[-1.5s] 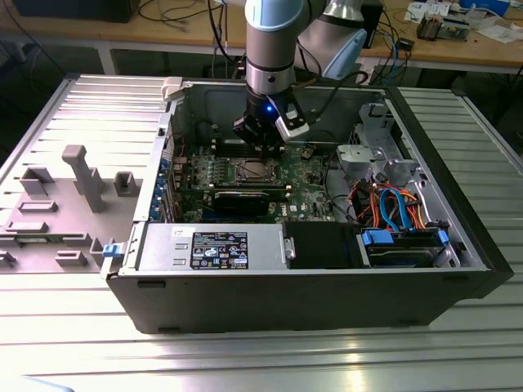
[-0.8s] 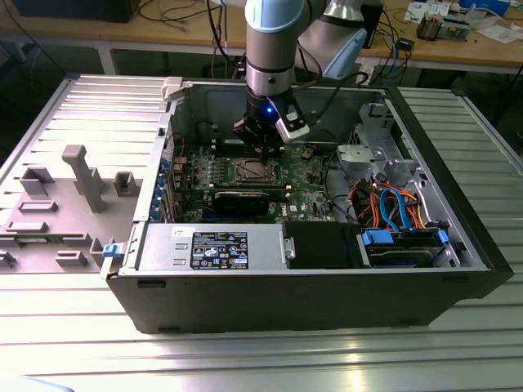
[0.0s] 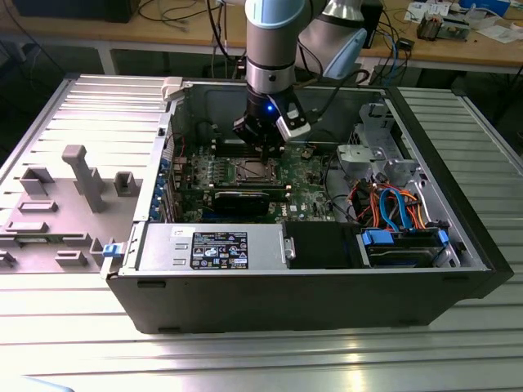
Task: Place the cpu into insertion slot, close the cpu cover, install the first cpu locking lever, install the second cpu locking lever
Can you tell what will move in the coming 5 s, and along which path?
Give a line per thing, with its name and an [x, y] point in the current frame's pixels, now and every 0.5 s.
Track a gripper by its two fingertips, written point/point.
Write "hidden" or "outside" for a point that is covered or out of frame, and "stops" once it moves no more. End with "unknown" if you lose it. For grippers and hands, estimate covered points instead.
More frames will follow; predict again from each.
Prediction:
gripper: [265, 158]/[264, 158] [265, 159]/[264, 159] [265, 162]/[265, 162] [265, 161]/[265, 161] [265, 161]/[265, 161] [266, 168]/[265, 168] [266, 161]/[266, 161] [267, 165]/[266, 165] [263, 170]/[262, 170] [258, 172]/[258, 172] [258, 174]/[258, 174]

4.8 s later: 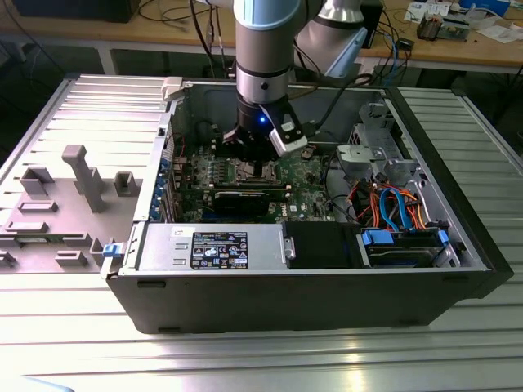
gripper: [258, 173]/[258, 173] [255, 176]/[255, 176] [246, 177]/[245, 177] [245, 177]/[245, 177] [245, 177]/[245, 177] [245, 176]/[245, 176] [244, 179]/[244, 179] [241, 180]/[241, 180] [238, 178]/[237, 178] stops

